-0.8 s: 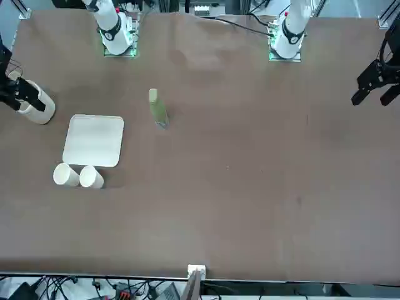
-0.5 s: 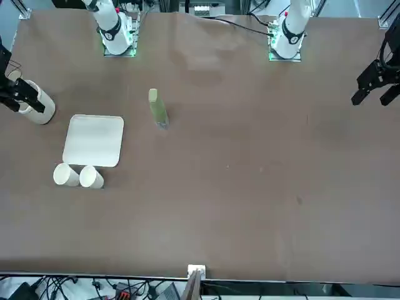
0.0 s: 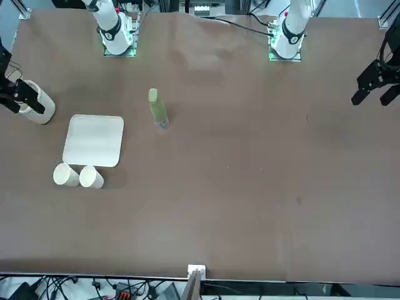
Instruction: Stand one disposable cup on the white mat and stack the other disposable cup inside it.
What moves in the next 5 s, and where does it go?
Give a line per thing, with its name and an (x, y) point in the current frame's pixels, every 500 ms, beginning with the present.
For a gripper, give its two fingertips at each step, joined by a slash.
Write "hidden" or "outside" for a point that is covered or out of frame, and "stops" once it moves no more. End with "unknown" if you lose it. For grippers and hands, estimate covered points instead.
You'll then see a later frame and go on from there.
white disposable cup: (91, 178) (91, 178) (91, 178) (91, 178) (91, 178) (91, 178) (88, 176) (83, 158) (86, 142) (88, 138) (89, 136)
left gripper: (43, 112)/(17, 111) (68, 142)/(57, 136) (87, 165)/(85, 157) (98, 174)/(97, 166) (102, 175)/(102, 168) (102, 174)/(102, 169) (97, 172)/(96, 168) (92, 155)/(92, 151) (95, 141)/(94, 136) (96, 135)/(96, 130) (96, 134)/(95, 129)

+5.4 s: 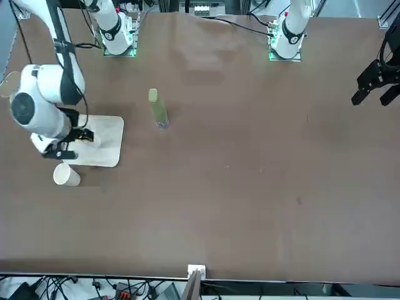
white disposable cup: (66, 175) (66, 175) (66, 175) (66, 175) (64, 176) (53, 158) (62, 138) (72, 129) (77, 128) (82, 130) (86, 133)
left gripper: (93, 140)/(93, 133) (81, 160)/(79, 152) (81, 173)/(80, 166) (80, 175)/(80, 170) (76, 175)/(75, 170) (64, 156)/(63, 151) (73, 137)/(73, 132) (83, 127)/(82, 123) (86, 126)/(86, 122) (88, 126)/(88, 121) (91, 128)/(91, 121)

